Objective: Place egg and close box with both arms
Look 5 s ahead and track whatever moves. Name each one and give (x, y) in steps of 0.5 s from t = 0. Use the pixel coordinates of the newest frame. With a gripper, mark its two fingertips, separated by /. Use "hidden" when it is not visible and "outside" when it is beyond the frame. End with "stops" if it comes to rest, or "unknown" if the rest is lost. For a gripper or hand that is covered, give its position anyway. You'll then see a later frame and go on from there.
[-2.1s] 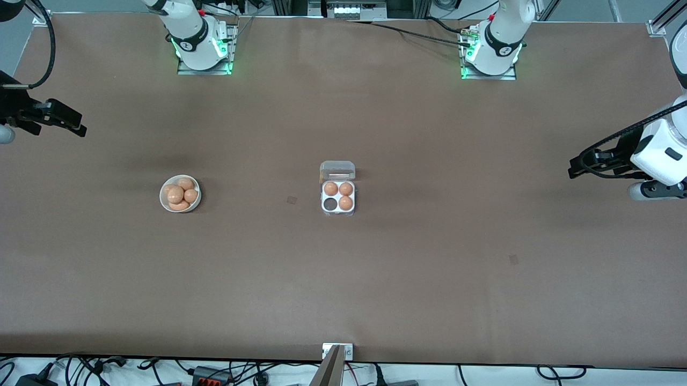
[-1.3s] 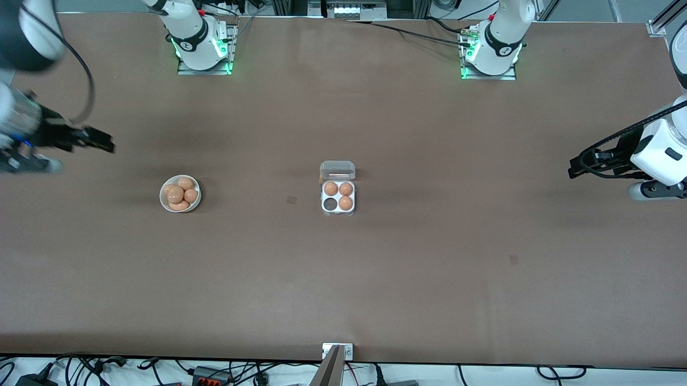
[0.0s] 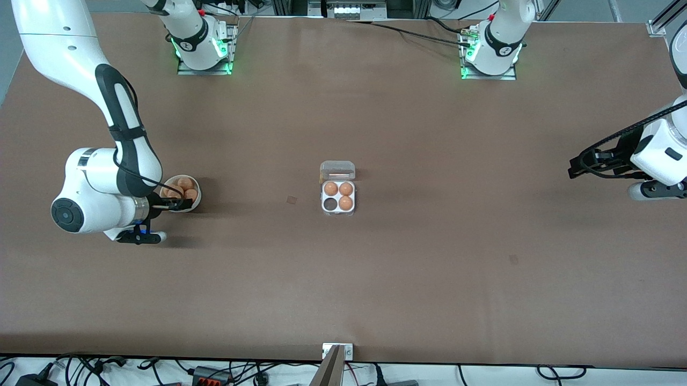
brown egg: (175, 195) (175, 195) (175, 195) (174, 196) (183, 201) (227, 206) (285, 206) (319, 203) (330, 203) stops
robot's right gripper: (162, 201)/(189, 201) (164, 195)/(188, 196) (165, 194)/(186, 195) (169, 195)/(182, 196) (159, 198)/(174, 197) (220, 210)/(234, 204) (277, 210)/(290, 203) (309, 208)/(323, 202) (322, 210)/(335, 205) stops

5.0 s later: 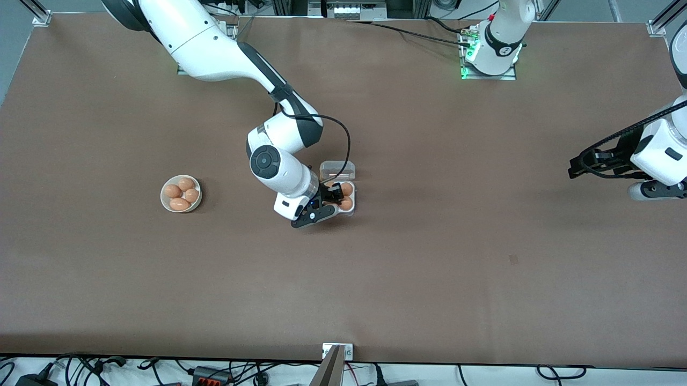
robot's left gripper: (571, 175)/(612, 173) (571, 175)/(612, 173) (571, 175)/(612, 173) (571, 175)/(612, 173) (571, 175)/(612, 173) (571, 175)/(612, 173) (571, 175)/(612, 173) (567, 177)/(608, 174) (575, 178)/(592, 177) (573, 170)/(573, 170) (520, 155)/(521, 155)
robot's right gripper: (322, 208)/(338, 202) (308, 209)/(335, 200) (279, 210)/(310, 203) (201, 207)/(237, 205) (144, 203)/(182, 207) (67, 197)/(105, 203) (35, 177)/(76, 180) (50, 162)/(92, 163) (52, 154)/(94, 154) stops

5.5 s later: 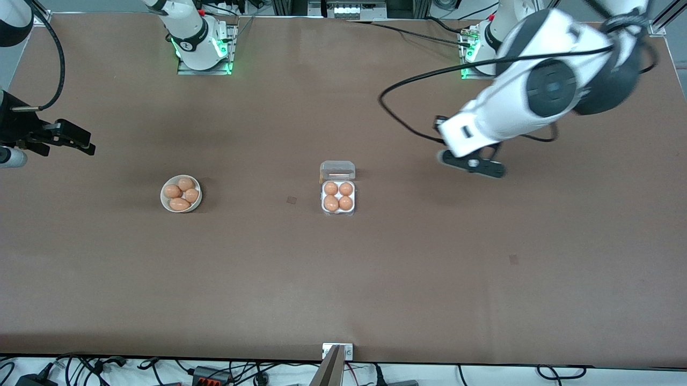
robot's left gripper: (450, 138)/(452, 139) (384, 134)/(384, 134) (349, 136)/(349, 136) (330, 135)/(330, 135) (340, 166)/(340, 166) (329, 193)/(329, 193) (331, 202)/(331, 202) (336, 205)/(336, 205) (382, 228)/(382, 228) (450, 226)/(451, 226) (501, 198)/(504, 198)

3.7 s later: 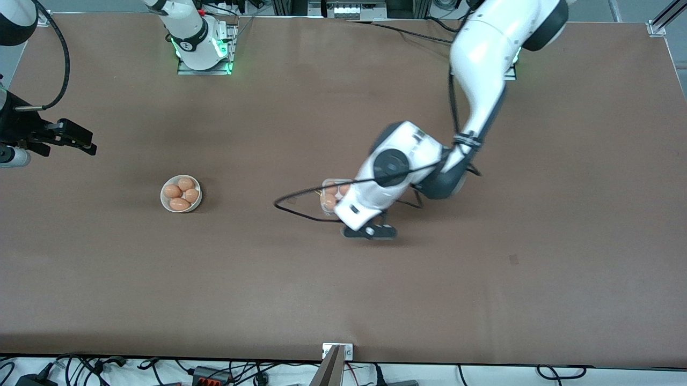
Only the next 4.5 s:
robot's left gripper: (355, 214)/(355, 214) (410, 232)/(410, 232) (484, 217)/(485, 217) (522, 181)/(528, 182) (531, 170)/(557, 174) (542, 174)/(584, 175) (554, 166)/(597, 166) (551, 158)/(592, 156) stops
robot's right gripper: (50, 152)/(92, 151) (50, 152)/(92, 151) (44, 149)/(87, 148) (44, 146)/(87, 146) (44, 146)/(87, 145) (46, 145)/(89, 145) (50, 139)/(92, 139) (51, 134)/(93, 134) stops

